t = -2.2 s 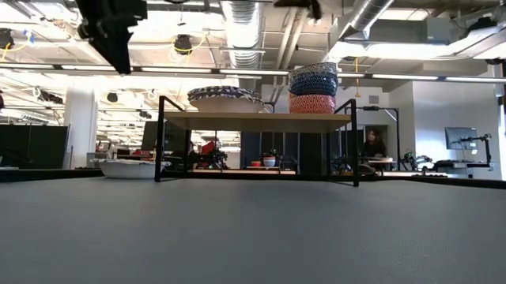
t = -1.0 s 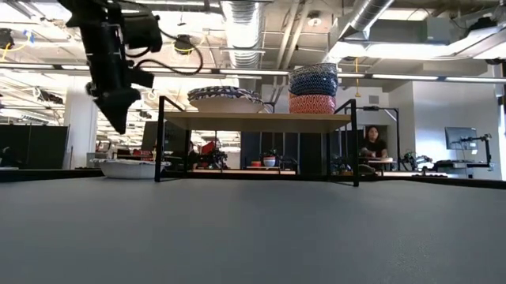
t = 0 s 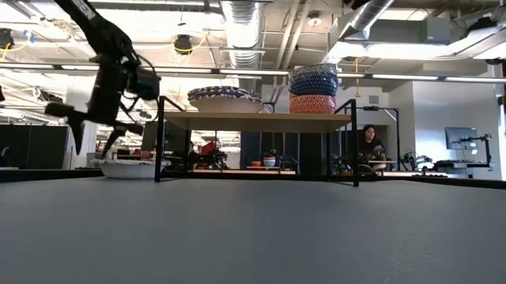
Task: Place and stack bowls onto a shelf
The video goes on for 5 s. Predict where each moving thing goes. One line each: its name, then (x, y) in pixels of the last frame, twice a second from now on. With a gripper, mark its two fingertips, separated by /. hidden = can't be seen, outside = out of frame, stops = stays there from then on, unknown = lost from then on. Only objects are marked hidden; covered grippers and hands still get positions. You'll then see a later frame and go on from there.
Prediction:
white bowl with blue patterned rim: (130, 168) (128, 165) (130, 168) (140, 131) (158, 70) (176, 13) (212, 11) (221, 23) (220, 39) (242, 50) (279, 92)
robot's left gripper: (79, 154)/(100, 158) (89, 161)/(110, 163) (84, 169)/(101, 170) (98, 149)/(99, 149) (119, 78)/(119, 78) (154, 24)/(154, 24) (186, 16)/(186, 16) (191, 15)/(193, 13) (184, 40)/(190, 38) (191, 54)/(191, 54) (195, 71)/(195, 71)
robot's right gripper: (345, 4)/(353, 9) (349, 7)/(356, 11) (349, 9)/(356, 13) (347, 3)/(355, 9) outside outside outside/(243, 6) (251, 25)/(251, 25) (238, 57)/(238, 58) (239, 47)/(242, 53) outside/(271, 10)

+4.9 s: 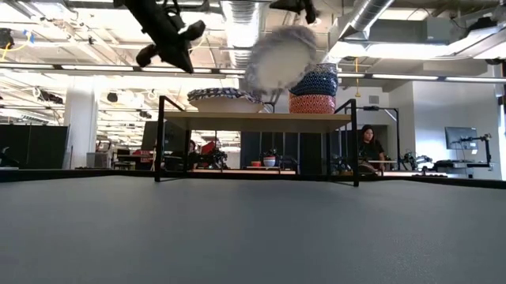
white bowl with blue patterned rim: (281, 62) (280, 161) (285, 170) (288, 166) (290, 161) (271, 135) (248, 103) (229, 80) (230, 92) stops
robot's left gripper: (192, 71)/(192, 71) (197, 52)/(197, 52) (187, 40)/(187, 40) (186, 38)/(186, 38) (179, 38)/(179, 38) (170, 40)/(170, 40) (159, 34)/(159, 34) (148, 41)/(148, 41) (147, 41)/(147, 41) (148, 39)/(148, 39) outside
robot's right gripper: outside/(269, 10) (261, 5)/(265, 15) (298, 77)/(302, 86) (328, 129)/(320, 134) (319, 181)/(313, 180) (235, 25)/(235, 25) (229, 21)/(229, 21) (225, 70)/(225, 70) (229, 78)/(231, 77) (223, 32)/(229, 37) outside

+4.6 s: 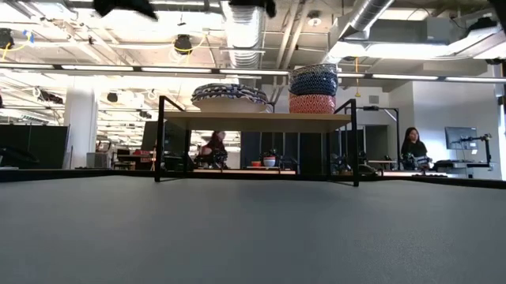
robot's left gripper: (158, 24)/(158, 24) outside outside (150, 20)/(150, 20) (135, 31)/(135, 31) (137, 50)/(137, 50) (128, 55)/(128, 55) (127, 59)/(127, 59) (131, 66)/(131, 66) (128, 73)/(128, 73) (127, 73)/(127, 73)
robot's right gripper: (224, 3)/(230, 14) outside outside outside outside (418, 20)/(417, 21) (408, 48)/(408, 49) (405, 59)/(404, 59) (405, 52)/(405, 53) (408, 60)/(408, 60) (411, 64)/(410, 65)

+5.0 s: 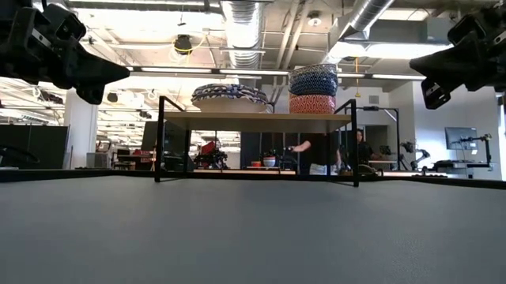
robot's right gripper: (411, 64)/(410, 65) (410, 68)/(408, 70) (413, 67)/(411, 68) (418, 70)/(416, 71) (415, 76)/(413, 77) stops

